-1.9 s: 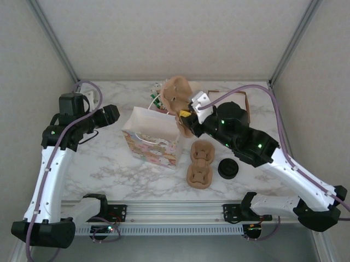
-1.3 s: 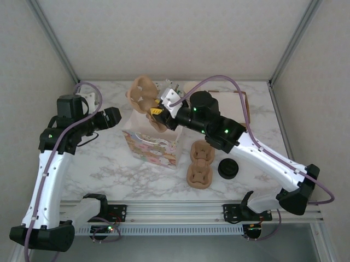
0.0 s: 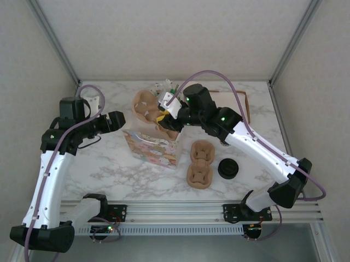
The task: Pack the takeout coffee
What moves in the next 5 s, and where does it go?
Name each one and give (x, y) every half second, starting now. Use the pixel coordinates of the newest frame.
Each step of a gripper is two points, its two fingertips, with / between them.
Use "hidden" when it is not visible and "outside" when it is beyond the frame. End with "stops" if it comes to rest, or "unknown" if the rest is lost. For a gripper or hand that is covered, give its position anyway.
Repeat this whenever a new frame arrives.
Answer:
patterned paper bag: (154, 136) (155, 137) (156, 138) (156, 138) (157, 138) (157, 138) (158, 138) (159, 139) stops
brown pulp cup carrier: (155, 115) (156, 122) (155, 125) (156, 127) (156, 127) (157, 127) (158, 128) (159, 131) (160, 134) (161, 139) (162, 144)
robot's left gripper: (108, 121)/(122, 118) (109, 122)/(123, 118) (108, 123)/(123, 119) (113, 123)/(125, 120) (119, 124)/(129, 121) (120, 125)/(130, 123) (117, 125)/(127, 122) stops
robot's right gripper: (158, 118)/(161, 113) (160, 123)/(163, 118) (159, 127)/(161, 121) (160, 128)/(162, 122) (161, 128)/(163, 122) (161, 128)/(163, 123) (162, 129)/(164, 124) (163, 131)/(164, 126) (162, 134)/(164, 129) (163, 138)/(164, 133) (164, 142)/(165, 137)

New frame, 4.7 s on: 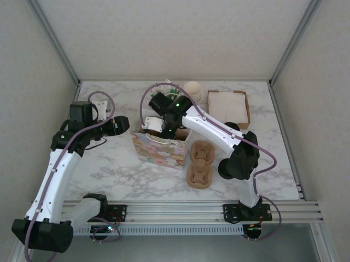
robot's left gripper: (114, 124)/(126, 122) (115, 124)/(127, 121) (115, 124)/(127, 122) (114, 124)/(127, 122) (108, 124)/(121, 121) (113, 128)/(126, 123) (122, 132)/(136, 127) (124, 131)/(138, 126) stops
robot's right gripper: (163, 140)/(164, 135) (165, 144)/(166, 139) (165, 147)/(166, 140) (161, 145)/(164, 132) (151, 122)/(158, 108) (190, 95)/(214, 86) (233, 111)/(254, 118) (230, 123)/(247, 134) (226, 125)/(241, 136) (225, 123)/(239, 134) (225, 123)/(238, 133)

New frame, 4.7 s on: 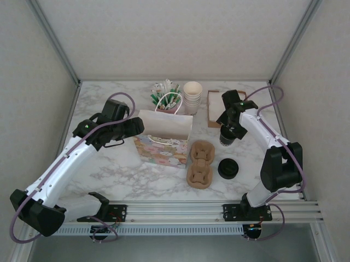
patterned paper bag: (163, 138) (163, 138) (162, 138) (160, 139) stops
black lidded coffee cup: (229, 134) (228, 134) (228, 134) (227, 131) (225, 123) (212, 112) (177, 110) (159, 120) (157, 123) (155, 127) (154, 130)
robot's left gripper: (123, 130)/(138, 125) (122, 129)/(137, 125) (119, 126)/(135, 123) (115, 124)/(131, 120) (110, 121)/(127, 117) (109, 118)/(126, 113) (103, 116)/(118, 109) (111, 121)/(126, 115) (112, 123)/(127, 118) (111, 123)/(126, 117) (106, 125)/(120, 118)
robot's right gripper: (225, 123)/(238, 133) (225, 123)/(238, 133) (225, 125)/(239, 133) (225, 126)/(238, 132) (224, 119)/(239, 122) (214, 108)/(228, 105) (174, 116)/(184, 104) (161, 122)/(169, 109) (156, 130)/(162, 117) (154, 132)/(160, 119) (152, 134)/(158, 121)

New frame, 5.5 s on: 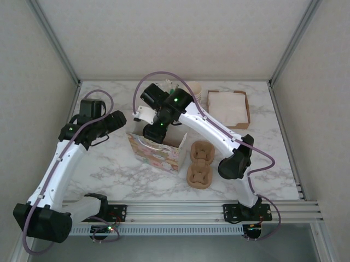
black lidded coffee cup: (153, 134) (154, 139) (155, 142) (153, 141) (153, 141) (151, 140) (150, 140) (154, 144) (153, 142) (148, 130) (148, 116)
robot's left gripper: (105, 126)/(119, 119) (107, 131)/(121, 124) (113, 140)/(124, 132) (119, 145)/(130, 137) (119, 146)/(131, 138) (119, 146)/(131, 138) (120, 146)/(131, 139) (120, 146)/(131, 139) (119, 146)/(131, 139) (112, 134)/(125, 126) (107, 122)/(122, 116)
robot's right gripper: (151, 137)/(157, 125) (153, 142)/(158, 130) (155, 146)/(160, 135) (151, 144)/(156, 132) (151, 145)/(156, 134) (148, 143)/(154, 131) (147, 142)/(153, 131) (152, 148)/(157, 136) (150, 146)/(156, 134) (146, 133)/(154, 121) (146, 115)/(157, 103)

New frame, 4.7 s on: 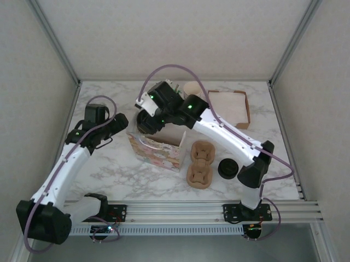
black lidded coffee cup: (147, 122) (149, 112) (150, 110) (154, 110) (152, 107) (150, 104) (148, 101) (148, 100) (148, 102) (149, 103) (149, 106)
robot's left gripper: (108, 128)/(122, 120) (109, 117)/(125, 114) (120, 107)/(137, 125) (133, 100)/(145, 123) (139, 102)/(149, 125) (141, 105)/(148, 121) (140, 103)/(148, 117) (141, 104)/(150, 117) (141, 106)/(149, 119) stops
robot's right gripper: (145, 124)/(153, 112) (147, 114)/(158, 102) (151, 112)/(163, 101) (155, 113)/(166, 102) (149, 113)/(161, 102) (148, 111)/(159, 100) (149, 102)/(169, 93) (148, 98)/(165, 94) (146, 99)/(163, 94) (146, 101)/(164, 96) (145, 104)/(162, 100)

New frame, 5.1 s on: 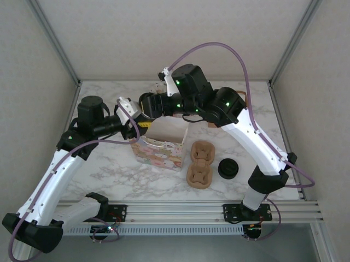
black lidded coffee cup: (149, 106) (152, 109) (154, 113) (152, 119) (151, 126) (151, 129) (152, 135) (153, 139) (154, 143) stops
robot's left gripper: (141, 109)/(149, 122) (138, 107)/(149, 125) (121, 101)/(140, 120) (118, 112)/(131, 114) (118, 114)/(130, 114) (116, 115)/(126, 113) (117, 117)/(128, 115) (112, 127)/(123, 122) (116, 140)/(123, 134) (120, 144)/(127, 138) (123, 146)/(130, 140)
robot's right gripper: (145, 105)/(162, 101) (147, 107)/(161, 103) (155, 109)/(168, 101) (151, 119)/(161, 108) (150, 126)/(158, 114) (150, 131)/(157, 119) (153, 137)/(158, 125) (153, 140)/(158, 129) (154, 143)/(158, 132) (153, 144)/(157, 133) (150, 141)/(155, 129)

